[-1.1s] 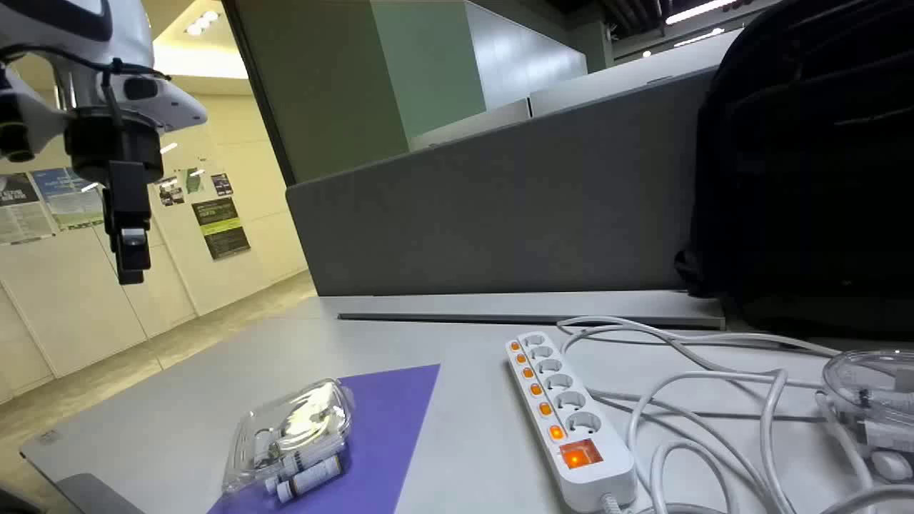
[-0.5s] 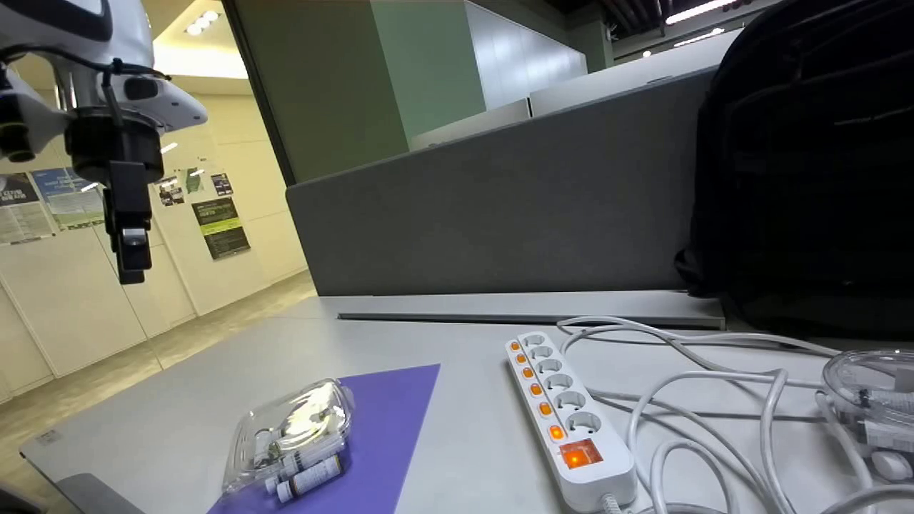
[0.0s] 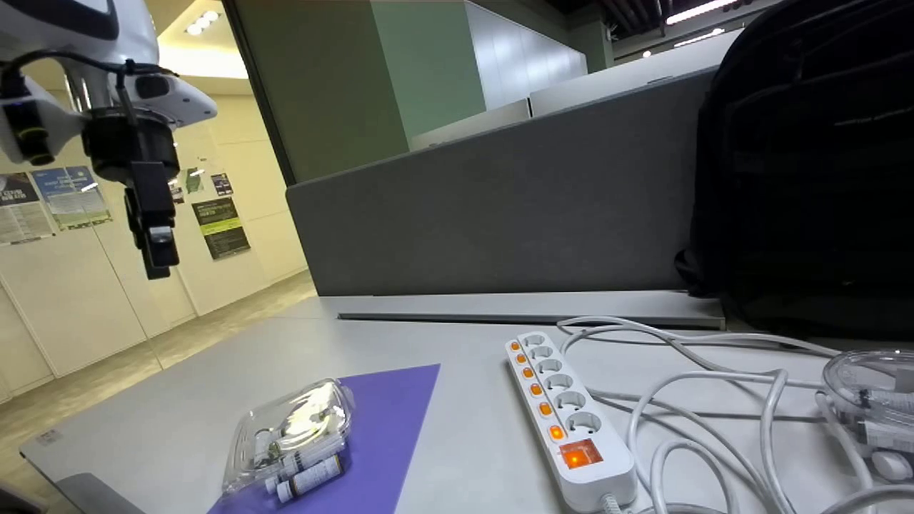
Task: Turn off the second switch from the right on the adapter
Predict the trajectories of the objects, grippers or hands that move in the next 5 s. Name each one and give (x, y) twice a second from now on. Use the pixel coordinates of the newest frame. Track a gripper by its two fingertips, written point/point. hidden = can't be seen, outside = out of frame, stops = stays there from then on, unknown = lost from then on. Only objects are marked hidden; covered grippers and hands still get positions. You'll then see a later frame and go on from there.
black robot gripper: (157, 277)/(166, 266) (260, 266)/(274, 260) (343, 288)/(374, 284) (410, 308)/(441, 305) (474, 326)/(481, 323) (487, 326)/(494, 323) (501, 326)/(507, 323) (514, 335)/(520, 332) (529, 382)/(536, 379) (539, 412)/(547, 410) (546, 435)/(553, 433)

